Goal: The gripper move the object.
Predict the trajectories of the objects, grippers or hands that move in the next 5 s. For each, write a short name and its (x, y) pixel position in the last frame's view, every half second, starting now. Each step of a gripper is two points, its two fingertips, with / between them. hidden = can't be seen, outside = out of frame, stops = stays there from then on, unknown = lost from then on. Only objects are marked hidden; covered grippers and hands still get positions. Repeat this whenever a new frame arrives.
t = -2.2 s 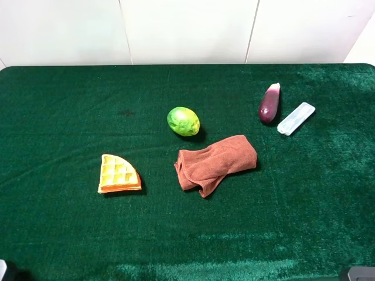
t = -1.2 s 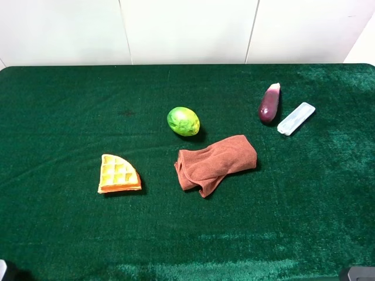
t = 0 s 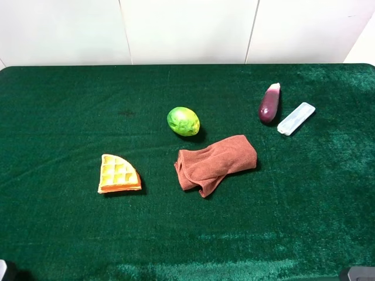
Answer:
black robot gripper: outside outside (348, 40)/(359, 30) (315, 51)/(330, 40) (259, 71)/(283, 57) (203, 90)/(235, 73) (171, 112)/(205, 92) (164, 126)/(196, 106) (168, 135)/(197, 113) (173, 138)/(195, 117) (177, 136)/(191, 118)

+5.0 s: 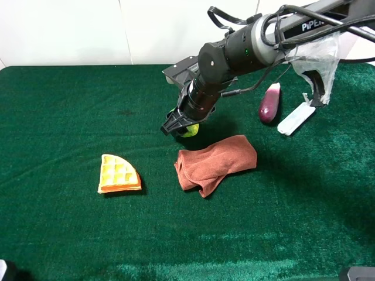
green-yellow oval fruit: (183, 122) (183, 114) (176, 96) (156, 100) (111, 109) (68, 119) (37, 125) (40, 138) (49, 152) (47, 161) (45, 165)
black robot gripper: (178, 136)/(191, 119) (177, 128)/(191, 110) (167, 112)/(184, 94) (146, 117)/(167, 98) (99, 128)/(125, 106) (52, 138)/(84, 115) (28, 147)/(54, 122) (32, 160)/(54, 134) (40, 172)/(60, 147) (38, 182)/(58, 155) (36, 187)/(62, 155)

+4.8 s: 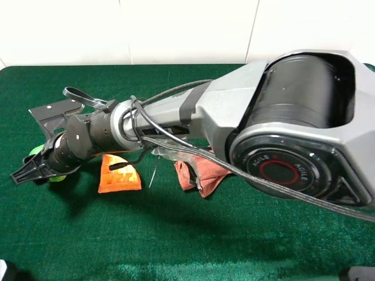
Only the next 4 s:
green-yellow oval fruit: (48, 163) (41, 169) stops
black robot gripper: (39, 184)/(59, 157) (31, 191)/(65, 151) (30, 178)/(67, 140) (29, 143)/(69, 110) (81, 100)/(129, 81) (163, 69)/(210, 46) outside outside outside

